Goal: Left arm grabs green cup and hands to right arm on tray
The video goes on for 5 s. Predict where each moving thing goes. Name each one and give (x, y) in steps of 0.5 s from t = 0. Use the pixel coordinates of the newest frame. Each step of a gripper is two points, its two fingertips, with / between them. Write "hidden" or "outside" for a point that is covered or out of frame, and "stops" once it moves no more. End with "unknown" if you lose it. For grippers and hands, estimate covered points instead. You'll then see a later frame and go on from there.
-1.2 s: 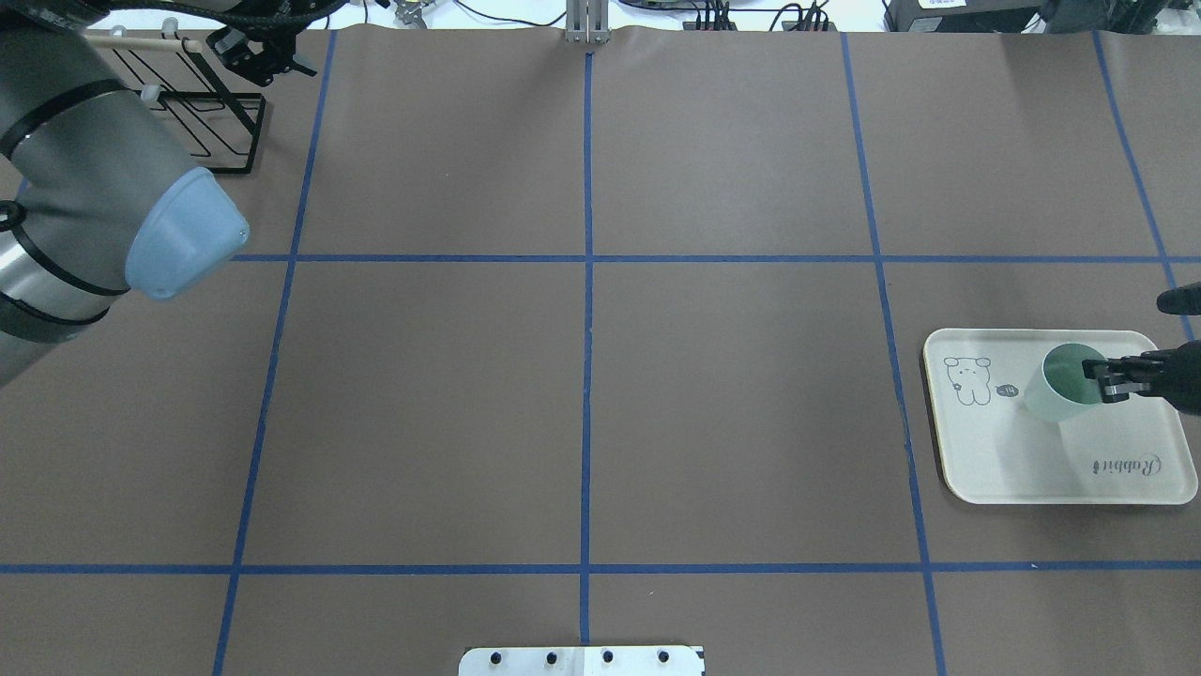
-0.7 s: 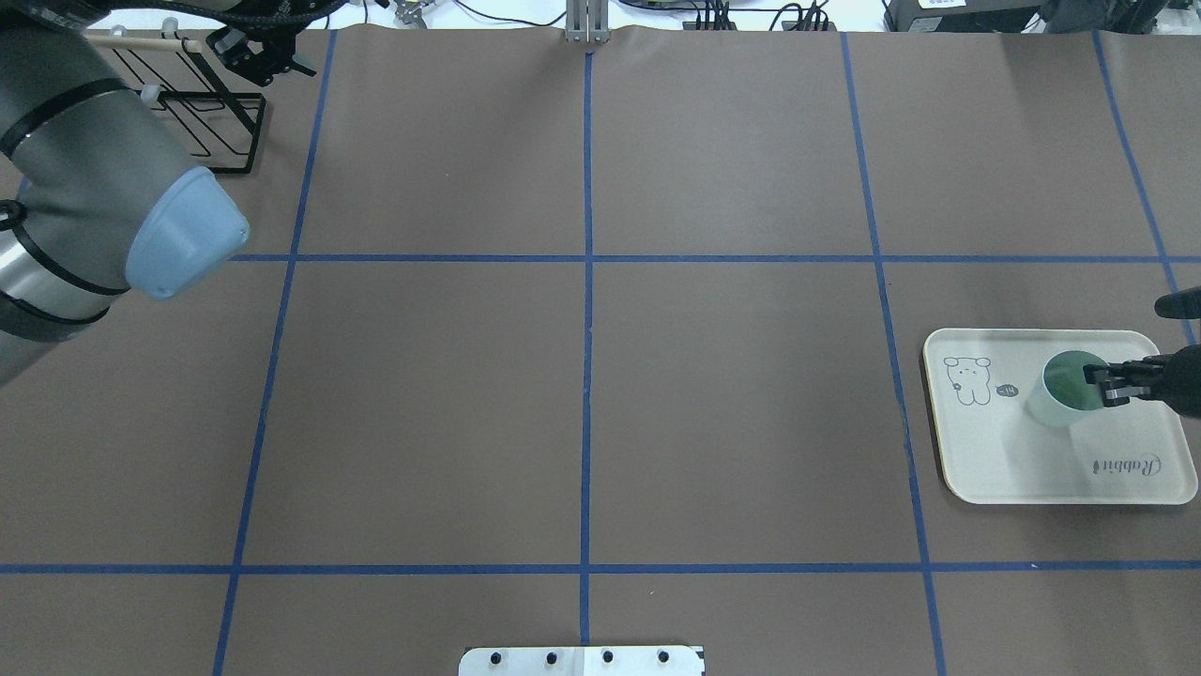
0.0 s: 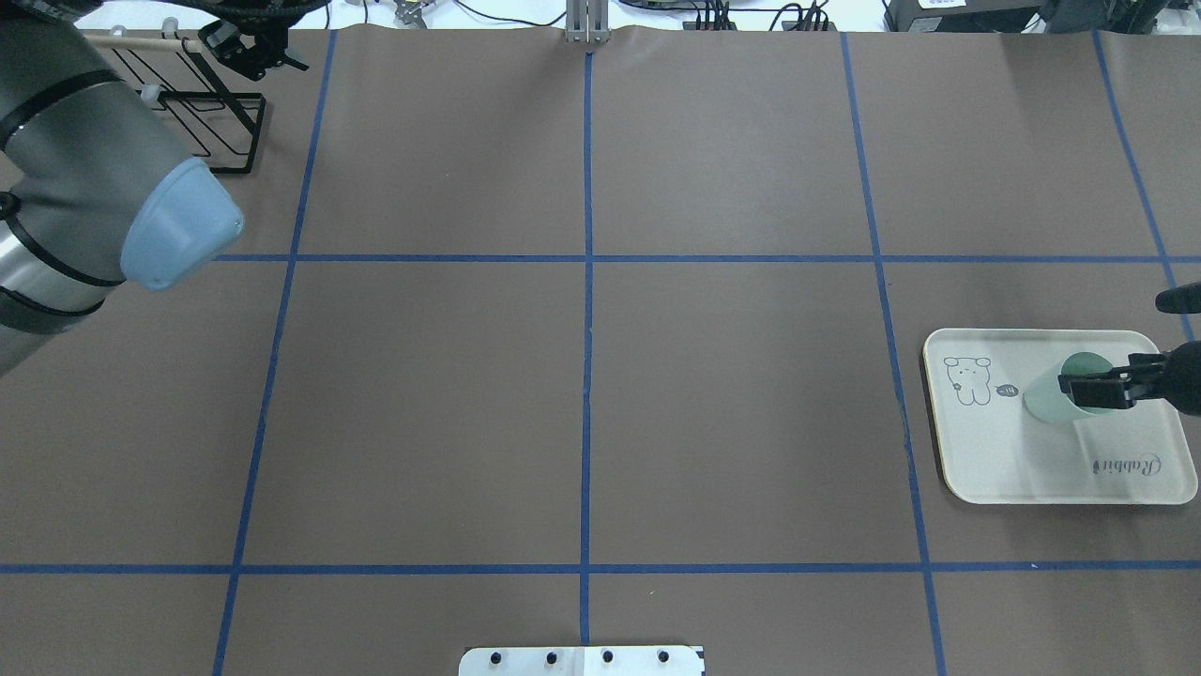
robot's left gripper: (305, 60)/outside (282, 48)/outside (188, 14)/outside (28, 16)/(127, 7) outside outside outside outside outside stops
robot's right gripper: (1063, 380)/(1125, 362) (1110, 366)/(1172, 348) (1169, 318)/outside outside outside outside outside outside outside outside outside

